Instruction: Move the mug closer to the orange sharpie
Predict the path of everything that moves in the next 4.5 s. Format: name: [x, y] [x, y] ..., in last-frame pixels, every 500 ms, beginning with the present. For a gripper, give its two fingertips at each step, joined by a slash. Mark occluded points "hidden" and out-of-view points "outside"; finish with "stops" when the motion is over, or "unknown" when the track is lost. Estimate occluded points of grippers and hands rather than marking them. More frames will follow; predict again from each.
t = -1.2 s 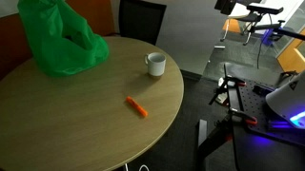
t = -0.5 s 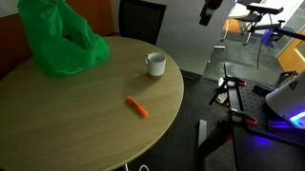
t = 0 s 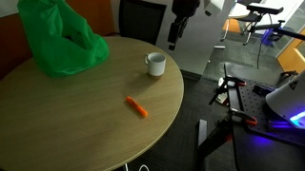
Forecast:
white mug: [156, 64] [156, 64] [156, 64] [156, 66] [156, 70] [156, 75] [157, 79] [158, 82] [156, 85] [156, 85]
gripper: [178, 37]/[171, 49] [162, 52]/[155, 63] [158, 59]/[150, 68] [157, 66]/[154, 69] [155, 68]/[154, 69] [152, 73]/[151, 74] [154, 84]/[153, 85] [156, 84]/[155, 87] [157, 75]/[151, 85] unknown

